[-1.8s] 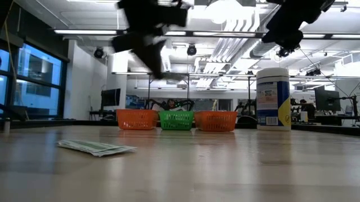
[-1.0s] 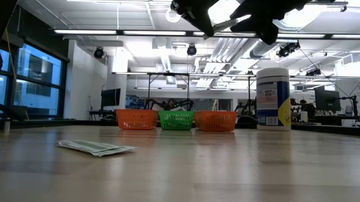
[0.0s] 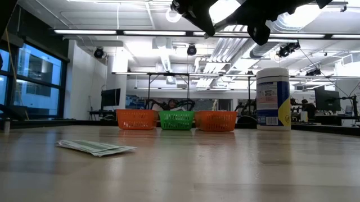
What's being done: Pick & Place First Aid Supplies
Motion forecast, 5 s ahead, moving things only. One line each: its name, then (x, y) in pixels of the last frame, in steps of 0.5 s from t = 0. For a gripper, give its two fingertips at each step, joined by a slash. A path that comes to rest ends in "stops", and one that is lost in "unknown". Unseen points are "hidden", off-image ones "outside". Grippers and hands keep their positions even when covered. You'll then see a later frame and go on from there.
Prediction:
white and green bandage packet: (223, 25) (223, 51) (223, 77) (220, 90) (217, 99) (214, 108) (214, 109) stops
robot's left gripper: (211, 35)/(211, 35) (199, 28)/(207, 34) (163, 36)/(172, 38) (159, 63)/(168, 59) (153, 56)/(160, 50) (151, 56)/(155, 50) (141, 59)/(141, 51) (126, 68)/(125, 55) (102, 96)/(74, 89) (102, 131)/(61, 137) (92, 142)/(48, 148)
robot's right gripper: (226, 20)/(226, 20) (227, 29)/(227, 29) (229, 69)/(229, 69) (216, 97)/(216, 97) (214, 115)/(214, 115) (212, 101)/(216, 104) (212, 88)/(218, 94) (231, 61)/(234, 67) (238, 43)/(238, 52) (241, 39)/(241, 48) (240, 37)/(240, 47)

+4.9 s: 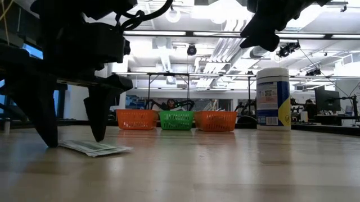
white and green bandage packet: (93, 146) (88, 141) (82, 136) (114, 106) (165, 81) (181, 68) (196, 54) (209, 45) (212, 56) (215, 67) (217, 79)
white and green bandage packet: (94, 148) (87, 147) (80, 146) stops
white bandage packet: (94, 149) (87, 149) (80, 149) stops
robot's left gripper: (97, 140)/(50, 147) (78, 144)/(58, 146) (63, 136)/(63, 136) (94, 107)/(94, 107) (145, 85)/(145, 85) (178, 63)/(178, 63) (187, 53)/(187, 53) (192, 49)/(192, 49) (192, 48)/(192, 49) (176, 41)/(179, 50) (158, 59)/(158, 67)
robot's right gripper: (241, 37)/(240, 47) (240, 38)/(240, 47) (240, 38)/(240, 47) (246, 40)/(245, 50) (245, 39)/(243, 52) (219, 37)/(219, 51) (211, 40)/(212, 53) (209, 39)/(209, 43) (210, 40)/(210, 40) (213, 57)/(213, 57) (219, 79)/(219, 79)

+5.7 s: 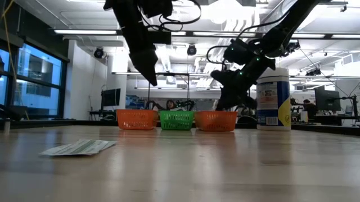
white and green bandage packet: (79, 147) (79, 147) (79, 147) (79, 147) (79, 147) (79, 147) (79, 147) (79, 147) (46, 140) (40, 143) (42, 144)
white bandage packet: (78, 149) (78, 149) (78, 149) (78, 149) (78, 149) (78, 149) (78, 149) (78, 149) (42, 141) (34, 144) (33, 145)
robot's left gripper: (154, 77)/(156, 83) (154, 80)/(155, 85) (153, 80)/(155, 84) (150, 82)/(149, 84) (146, 79)/(147, 79) (131, 75)/(135, 75) (115, 78)/(114, 69) (110, 113)/(108, 116) (68, 128)/(57, 143) (59, 140)/(45, 149) (49, 146)/(48, 146)
robot's right gripper: (216, 112)/(216, 112) (215, 110)/(217, 112) (211, 97)/(217, 103) (216, 80)/(221, 86) (216, 63)/(219, 71) (218, 45)/(215, 56) (219, 46)/(216, 57) stops

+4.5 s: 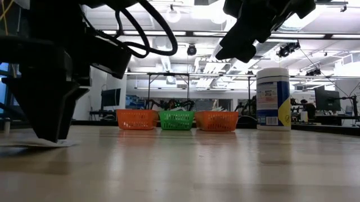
white and green bandage packet: (40, 143) (42, 144) (43, 145) (42, 144) (42, 144) (42, 144) (43, 141) (72, 124) (146, 81) (188, 57) (211, 44)
robot's left gripper: (59, 140)/(45, 149) (49, 146)/(48, 146) (60, 138)/(60, 138) (63, 136)/(59, 137) (64, 144)/(49, 153) (50, 161)/(43, 165) (55, 142)/(55, 143) (83, 110)/(83, 110) (142, 71)/(142, 71) (195, 39)/(195, 39) (206, 31)/(206, 31)
robot's right gripper: (221, 46)/(217, 57) (221, 46)/(217, 57) (221, 46)/(217, 57) (221, 46)/(217, 57) (221, 46)/(217, 57) (220, 46)/(217, 58) (222, 49)/(219, 60) (224, 51)/(220, 62) (225, 52)/(221, 63) (216, 43)/(213, 55) (210, 42)/(208, 54)

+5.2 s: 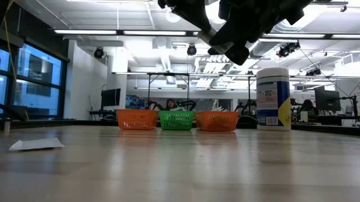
white and green bandage packet: (215, 42) (216, 44) (217, 53) (220, 76) (219, 92) (215, 103) (213, 108) stops
robot's left gripper: (207, 30)/(207, 30) (208, 30)/(208, 30) (199, 29)/(207, 32) (168, 35)/(177, 40) (156, 61)/(164, 63) (149, 56)/(156, 53) (148, 54)/(154, 50) (147, 55)/(153, 51) (132, 64)/(133, 53) (104, 61)/(101, 47) (74, 91)/(63, 83)
robot's right gripper: (210, 44)/(209, 52) (211, 50)/(211, 50) (212, 61)/(212, 61) (217, 81)/(217, 81) (214, 101)/(214, 101) (210, 102)/(211, 103) (212, 103)/(217, 107) (212, 86)/(216, 91) (213, 59)/(215, 65) (212, 49)/(213, 56) (216, 41)/(215, 49)

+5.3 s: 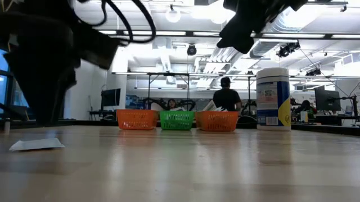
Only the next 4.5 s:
white bandage packet: (37, 145) (42, 144) (45, 141) (77, 125) (129, 101) (190, 70) (220, 31) (227, 25) (226, 26) (226, 31)
robot's left gripper: (56, 122)/(48, 122) (41, 147)/(40, 154) (29, 159)/(29, 166) (36, 159)/(36, 159) (113, 111)/(113, 111) (186, 66)/(186, 66) (216, 28)/(216, 28) (224, 21)/(224, 21) (221, 23)/(221, 23) (217, 25)/(225, 22)
robot's right gripper: (220, 37)/(218, 46) (222, 33)/(220, 43) (224, 31)/(222, 42) (226, 33)/(223, 43) (228, 32)/(225, 43) (231, 27)/(230, 36) (233, 24)/(231, 33) (230, 30)/(228, 39) (227, 30)/(227, 31) (228, 33)/(228, 33)

